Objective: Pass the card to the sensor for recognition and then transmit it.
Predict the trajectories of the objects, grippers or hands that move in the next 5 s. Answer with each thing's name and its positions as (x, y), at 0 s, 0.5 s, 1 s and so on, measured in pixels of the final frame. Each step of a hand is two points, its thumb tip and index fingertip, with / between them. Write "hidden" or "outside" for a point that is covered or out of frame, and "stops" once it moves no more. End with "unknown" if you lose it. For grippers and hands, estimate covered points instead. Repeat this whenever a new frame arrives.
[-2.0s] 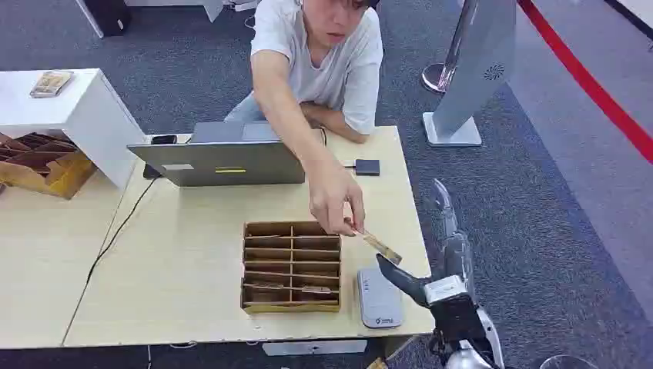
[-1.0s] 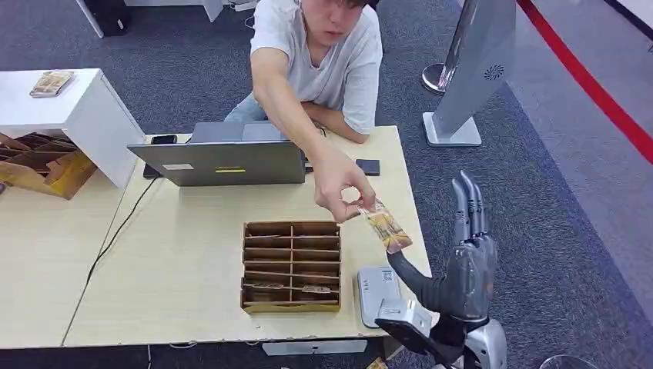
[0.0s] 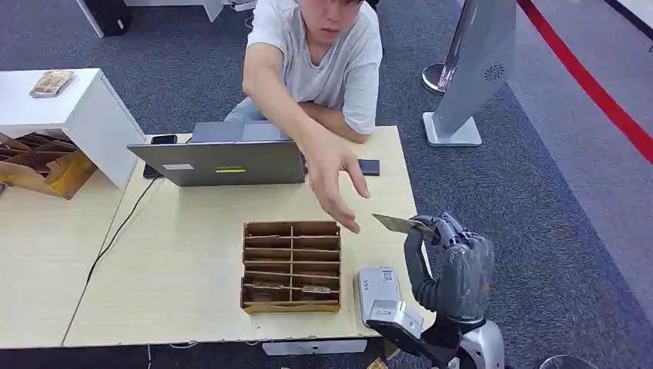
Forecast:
yellow printed card: (401, 224) (396, 227) (374, 239) (370, 255) (371, 264) (372, 270) (377, 279) (381, 284) (382, 286) (384, 289) (385, 291)
robot hand: (414, 230)/(412, 219) (410, 232)/(407, 220) (393, 241)/(392, 226) (389, 253)/(388, 239) (386, 262)/(388, 248) (386, 268)/(387, 255) (390, 276)/(393, 264) (393, 281)/(396, 270) (394, 284)/(398, 272) (395, 286)/(399, 274) (396, 288)/(401, 276)
human hand on the left: (366, 195)/(356, 228) (211, 63)/(201, 66) (239, 120)/(221, 121) (234, 119)/(213, 120) (178, 83)/(155, 81) (79, 64)/(42, 54) (51, 64)/(27, 56) (42, 68)/(22, 59) (46, 73)/(22, 63) (50, 79)/(23, 66) (55, 85)/(29, 74)

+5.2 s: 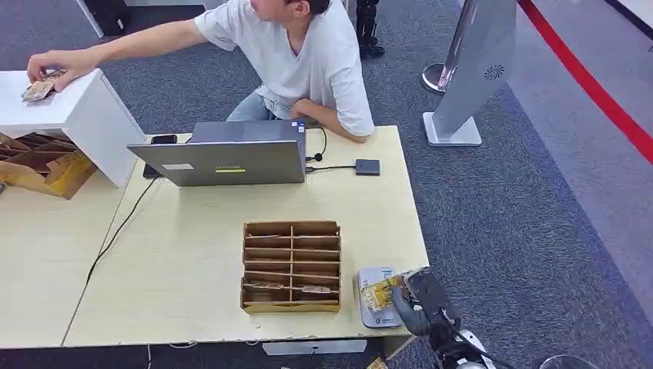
stack of printed cards: (44, 86) (44, 86) (44, 84) (40, 68) (37, 58) (40, 68) (43, 78) (46, 87) stops
human hand on the left: (57, 87)/(33, 78) (56, 88)/(34, 81) (53, 86)/(33, 78) (43, 68)/(23, 51) (36, 56)/(16, 34) (42, 70)/(20, 54) (48, 84)/(24, 74) (53, 96)/(27, 91) stops

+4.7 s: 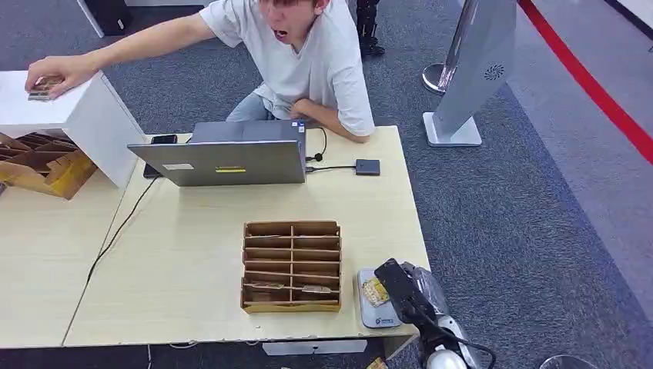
yellow printed card: (384, 288) (387, 285) (387, 284) (388, 284) (391, 278) (404, 257) (412, 247) (417, 237) (404, 233) (390, 229) (371, 217)
robot hand: (393, 284)/(401, 271) (394, 281)/(403, 267) (394, 280)/(404, 265) (395, 280)/(404, 265) (398, 273)/(406, 261) (414, 257)/(420, 246) (424, 250)/(430, 239) (430, 241)/(436, 230) (416, 235)/(423, 225) (402, 230)/(409, 219) (389, 227)/(400, 212)
human hand on the left: (52, 95)/(28, 89) (51, 94)/(29, 90) (51, 93)/(26, 87) (53, 92)/(22, 85) (53, 92)/(22, 83) (71, 87)/(22, 63) (265, 105)/(267, 127) (353, 151)/(345, 172) (355, 176)/(358, 192) (357, 202)/(372, 211) (352, 214)/(373, 218)

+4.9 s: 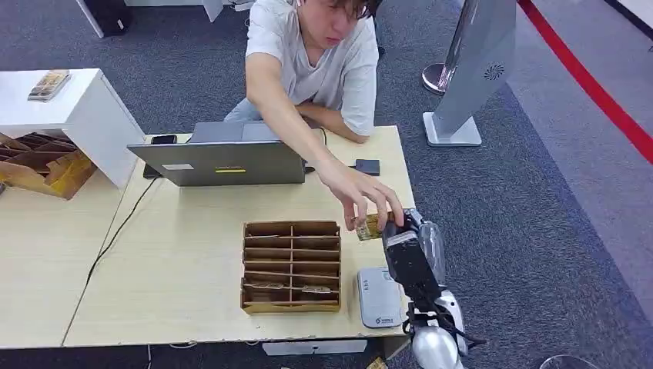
yellow printed card: (380, 225) (335, 183) (290, 141) (245, 99) (265, 103) (271, 109) hidden hidden hidden hidden hidden
robot hand: (391, 225)/(399, 214) (381, 232)/(404, 204) (370, 239)/(408, 194) (360, 246)/(413, 183) (344, 263)/(392, 194) (317, 290)/(348, 218) (310, 299)/(323, 233) (313, 305)/(315, 243) (314, 310)/(314, 248) (316, 313)/(314, 252) (316, 313)/(313, 257)
human hand on the left: (359, 222)/(383, 226) (323, 180)/(333, 185) (288, 139)/(283, 143) (252, 97)/(233, 101) (270, 102)/(257, 112) (273, 107)/(261, 117) (278, 110)/(266, 118) (279, 108)/(268, 118) (278, 106)/(267, 118) (275, 104)/(265, 117) (273, 103)/(264, 118)
human hand on the right: (297, 105)/(289, 113) (293, 105)/(285, 113) (289, 104)/(281, 114) (285, 104)/(278, 114) (275, 102)/(262, 114) (277, 104)/(267, 117) (283, 105)/(273, 118) (284, 104)/(274, 117) (279, 102)/(270, 115) (272, 99)/(265, 111) (269, 97)/(264, 109)

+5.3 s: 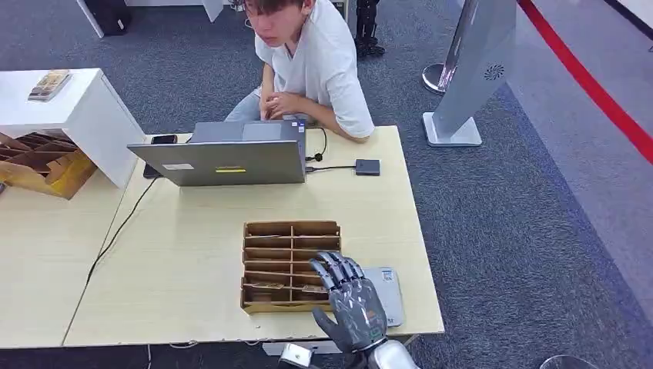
robot hand: (316, 311)/(312, 261) (315, 310)/(311, 265) (315, 310)/(310, 270) (315, 310)/(310, 270) (317, 309)/(311, 276) (317, 310)/(311, 277) (316, 308)/(311, 277) (315, 304)/(311, 280) (316, 299)/(313, 285) (316, 293)/(316, 286) (318, 287)/(320, 280)
human hand on the left: (272, 104)/(263, 118) (274, 104)/(266, 118) (272, 103)/(265, 117) (272, 102)/(265, 116) (273, 102)/(265, 117) (273, 102)/(267, 117) (274, 102)/(267, 117) (274, 102)/(267, 117) (268, 93)/(267, 105) (266, 75)/(273, 84) (278, 70)/(288, 81)

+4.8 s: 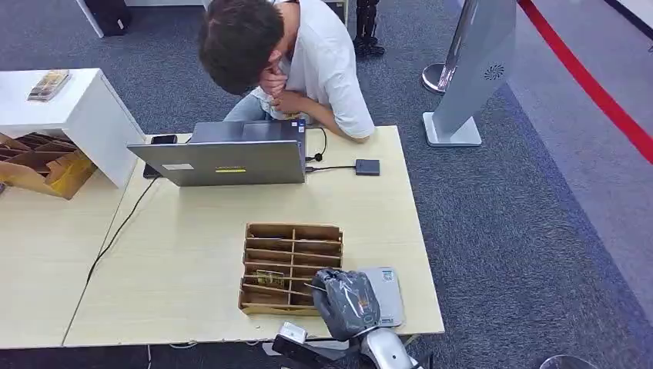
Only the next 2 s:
yellow printed card: (318, 288) (323, 279) (328, 274) (330, 270) (332, 268)
robot hand: (316, 291)/(317, 283) (321, 282)/(323, 274) (326, 276)/(328, 268) (331, 273)/(331, 264) (334, 271)/(333, 262)
human hand on the left: (276, 67)/(284, 78) (283, 73)/(294, 85) (299, 76)/(310, 84) (281, 90)/(282, 98) (270, 99)/(265, 106)

